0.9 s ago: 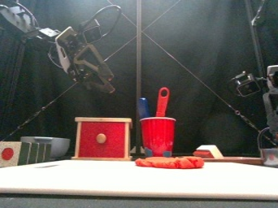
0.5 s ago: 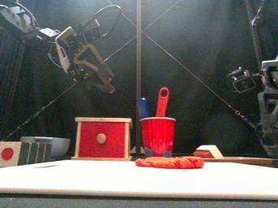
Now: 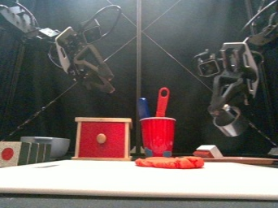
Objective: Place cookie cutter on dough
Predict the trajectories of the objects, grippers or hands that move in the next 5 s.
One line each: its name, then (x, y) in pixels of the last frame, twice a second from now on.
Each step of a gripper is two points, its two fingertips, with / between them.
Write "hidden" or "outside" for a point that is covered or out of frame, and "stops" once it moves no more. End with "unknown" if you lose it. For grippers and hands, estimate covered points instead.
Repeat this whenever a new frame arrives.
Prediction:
metal cookie cutter with handle: (229, 122) (189, 106) (158, 114) (163, 136) (163, 132) (152, 139) (147, 142) (148, 142) (149, 142) stops
left gripper: (112, 79)/(113, 91) (111, 80)/(113, 92) (111, 80)/(113, 92) (110, 83)/(112, 94) (110, 84)/(111, 95) (109, 85)/(111, 96) (108, 86)/(110, 97) (108, 87)/(109, 98) (107, 88)/(109, 99) stops
right gripper: (212, 113)/(223, 112) (172, 92)/(182, 94) (147, 94)/(157, 95) (154, 112)/(166, 111) (156, 110)/(167, 109) (156, 113)/(165, 115) (155, 112)/(163, 119) (151, 107)/(162, 121) (147, 102)/(161, 123) (147, 111)/(159, 123) (149, 119)/(158, 122)

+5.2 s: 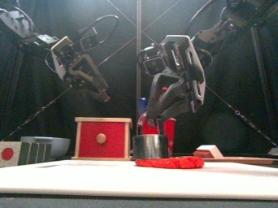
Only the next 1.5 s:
metal cookie cutter with handle: (151, 139) (155, 139) (159, 138) (162, 137)
right gripper: (150, 122)/(158, 122) (153, 121)/(161, 120) (156, 120)/(163, 119) (159, 119)/(165, 118)

